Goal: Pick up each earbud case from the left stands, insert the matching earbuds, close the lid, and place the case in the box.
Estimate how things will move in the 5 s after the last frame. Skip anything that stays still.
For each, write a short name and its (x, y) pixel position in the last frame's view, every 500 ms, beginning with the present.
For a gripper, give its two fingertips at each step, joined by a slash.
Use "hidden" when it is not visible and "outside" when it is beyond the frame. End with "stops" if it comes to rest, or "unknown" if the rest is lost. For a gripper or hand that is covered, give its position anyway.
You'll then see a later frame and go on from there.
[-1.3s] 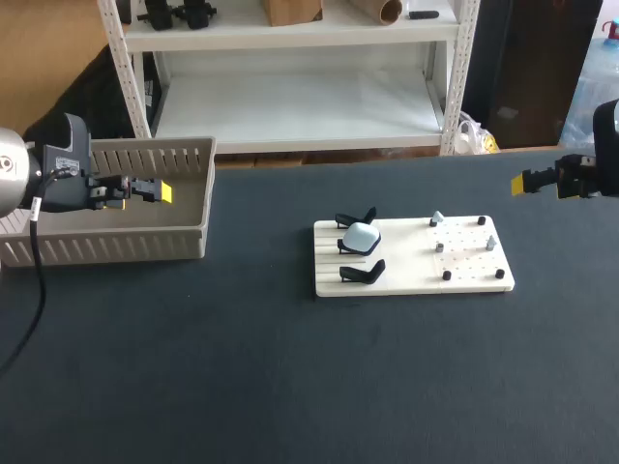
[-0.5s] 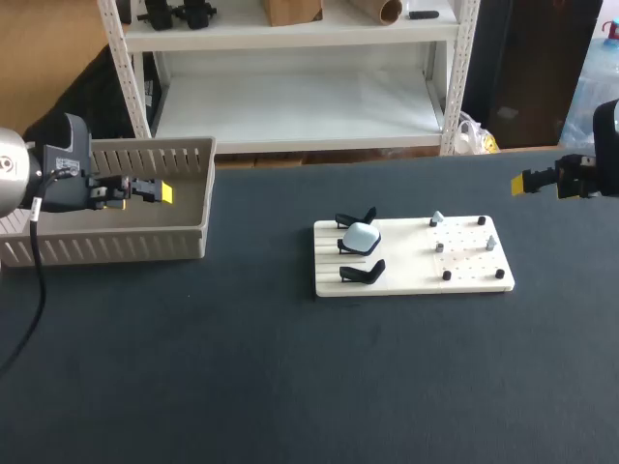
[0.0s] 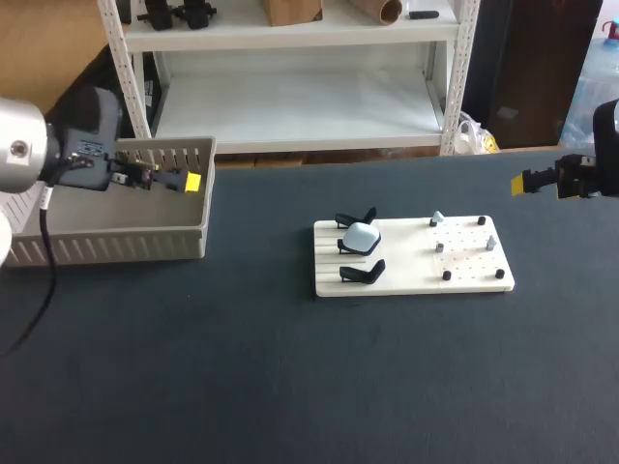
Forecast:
robot's left gripper: (158, 173)/(196, 183) (214, 158)/(235, 188) (278, 167)/(283, 204) (314, 192)/(315, 227) (327, 211)/(324, 245) (341, 228)/(339, 253) (347, 229)/(346, 248) (354, 228)/(354, 243) (356, 230)/(355, 244) stops

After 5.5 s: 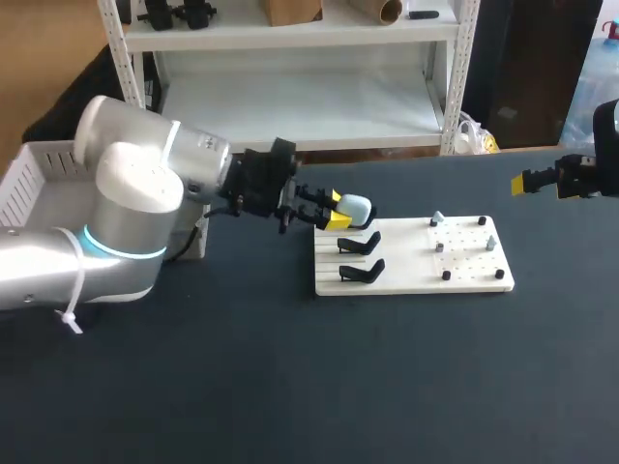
light blue earbud case: (353, 210) (354, 196) (356, 186) (367, 189) (381, 201) stops
robot's left gripper: (350, 211)/(350, 221) (353, 186)/(354, 196) (352, 187)/(353, 197) (365, 192)/(367, 201) (380, 203)/(381, 213) (384, 206)/(385, 216) stops
robot's right gripper: (516, 189)/(559, 193) (516, 189)/(559, 193) (516, 189)/(559, 193) (507, 190)/(549, 189) (470, 222)/(507, 209) (437, 225)/(475, 213) (408, 226)/(447, 217) (395, 220)/(436, 214) (393, 215)/(434, 211) (392, 212)/(433, 208) (393, 199)/(434, 196)

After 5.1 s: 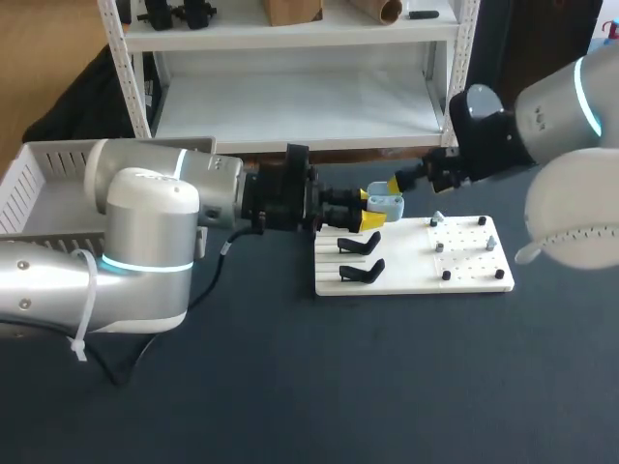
light blue earbud case: (385, 202) (373, 203) (366, 205) stops
light blue earbud: (491, 242) (491, 242) (491, 242) (491, 242) (491, 242) (491, 242) (491, 242) (490, 240) (482, 232) (474, 225) (443, 217)
robot's left gripper: (383, 207)/(384, 217) (371, 206)/(372, 217) (365, 210)/(366, 221) stops
robot's right gripper: (393, 191)/(435, 188) (443, 182)/(486, 174) (487, 235)/(530, 212) (483, 243)/(520, 216) (488, 245)/(512, 229) (489, 250)/(510, 237) (489, 249)/(506, 239) (493, 247)/(501, 242) (494, 240)/(502, 235) (471, 223)/(481, 218) (423, 218)/(433, 212)

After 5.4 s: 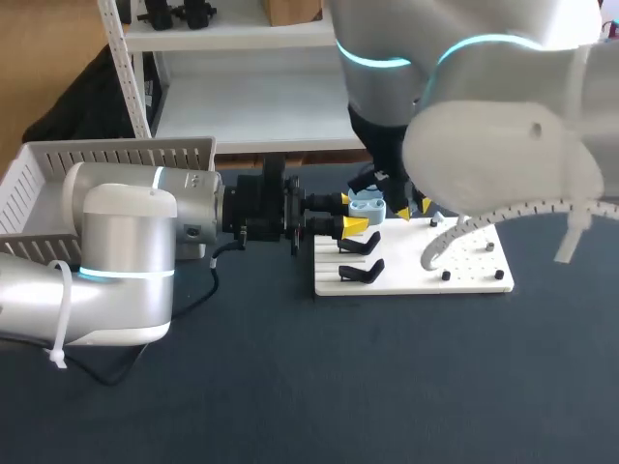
light blue earbud: (414, 210) (408, 202) (403, 193) (396, 190) (388, 195) (381, 199) (375, 200) (373, 200) (374, 202) (375, 205) (377, 207)
robot's right gripper: (410, 213)/(420, 208) (401, 197)/(412, 194) (397, 191)/(409, 190) (397, 191)/(409, 190) (393, 190)/(404, 192) (379, 201)/(390, 203) (375, 201)/(386, 203) (375, 200)/(386, 202) (378, 201)/(389, 203) (378, 205)/(388, 207) (368, 191)/(388, 195)

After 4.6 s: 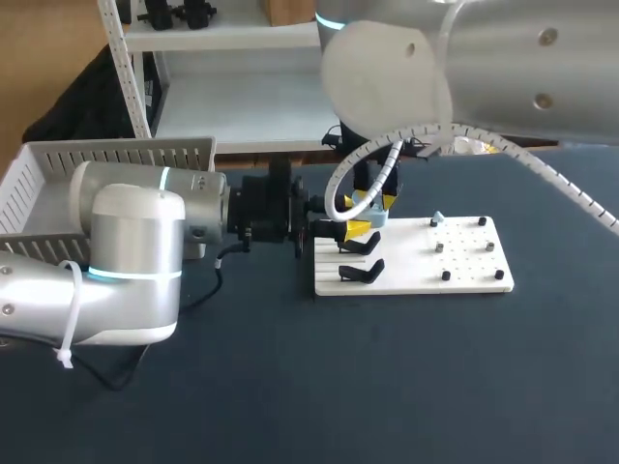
light blue earbud: (437, 218) (437, 218) (437, 218) (437, 218) (437, 218) (437, 218) (437, 218) (437, 218) (442, 210) (448, 203) (448, 188)
robot's right gripper: (377, 205)/(388, 207) (370, 184)/(391, 188) (423, 174)/(451, 180) (450, 189)/(476, 198) (439, 207)/(465, 216) (430, 212)/(454, 220) (434, 216)/(452, 222) (433, 218)/(449, 224) (436, 220)/(444, 223) (437, 208)/(445, 211) (451, 186)/(461, 189)

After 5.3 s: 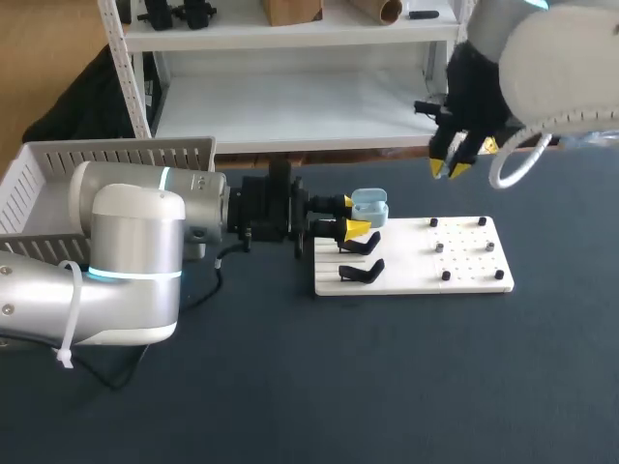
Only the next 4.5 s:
light blue earbud: (443, 172) (402, 172) (389, 173) (370, 185) (361, 192) (365, 198) (368, 200) stops
robot's right gripper: (439, 172)/(450, 174) (395, 175)/(406, 176) (385, 173)/(396, 173) (365, 186)/(375, 185) (355, 192)/(366, 191) (359, 198)/(369, 197) (364, 201)/(373, 200) stops

